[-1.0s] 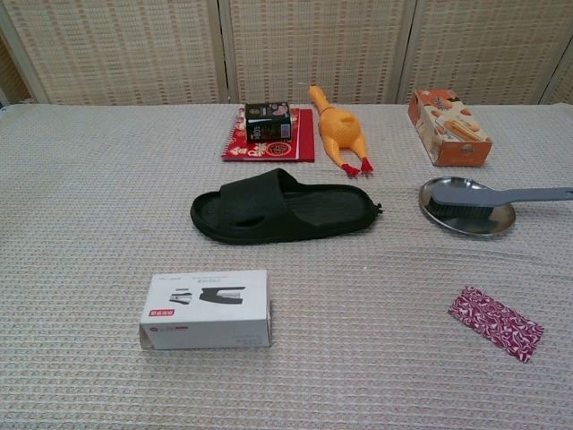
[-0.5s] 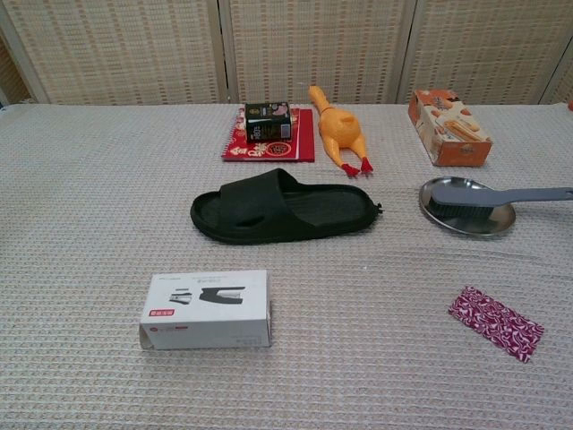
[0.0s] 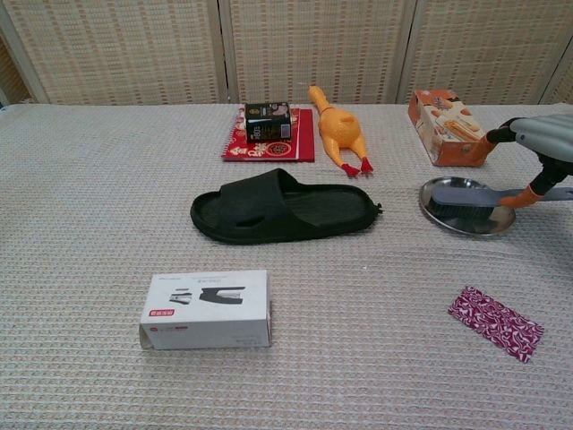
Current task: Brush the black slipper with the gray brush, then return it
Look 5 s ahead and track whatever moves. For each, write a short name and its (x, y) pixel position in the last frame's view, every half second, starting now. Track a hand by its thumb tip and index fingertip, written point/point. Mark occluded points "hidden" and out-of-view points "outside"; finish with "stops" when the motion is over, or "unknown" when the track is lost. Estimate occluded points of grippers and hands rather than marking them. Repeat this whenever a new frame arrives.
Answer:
gray brush: (489, 199) (489, 199) (490, 199) (488, 194) (454, 178) (386, 158) (330, 155) (338, 167) (335, 176) (329, 192) (331, 192)
right robot hand: (500, 202)/(470, 157) (478, 212)/(457, 182) (473, 213)/(459, 188) (470, 206)/(461, 183) (439, 190)/(429, 166) (371, 171)/(361, 147) (316, 169)/(307, 145) (327, 181)/(318, 158) (332, 188)/(321, 167) (327, 206)/(314, 185) (329, 208)/(316, 186)

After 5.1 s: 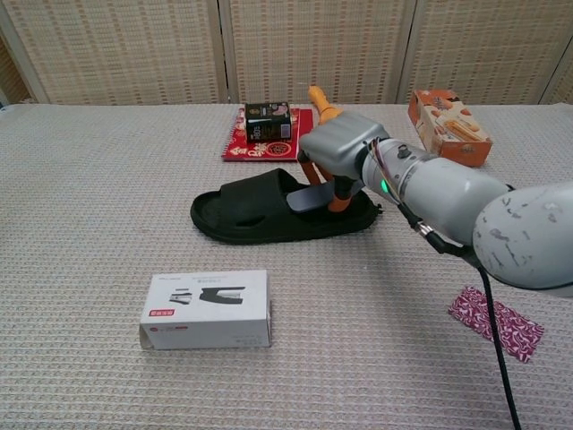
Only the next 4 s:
gray brush: (331, 193) (344, 186) (329, 190) (349, 169) (431, 169) (496, 190) (494, 195) (482, 191) (475, 186)
right robot hand: (329, 208)/(317, 186) (343, 201)/(329, 179) (327, 204)/(315, 183) (343, 183)/(331, 160) (421, 183)/(411, 160) (484, 204)/(473, 181) (481, 209)/(467, 185) (485, 195)/(457, 156) (539, 154)/(513, 108)

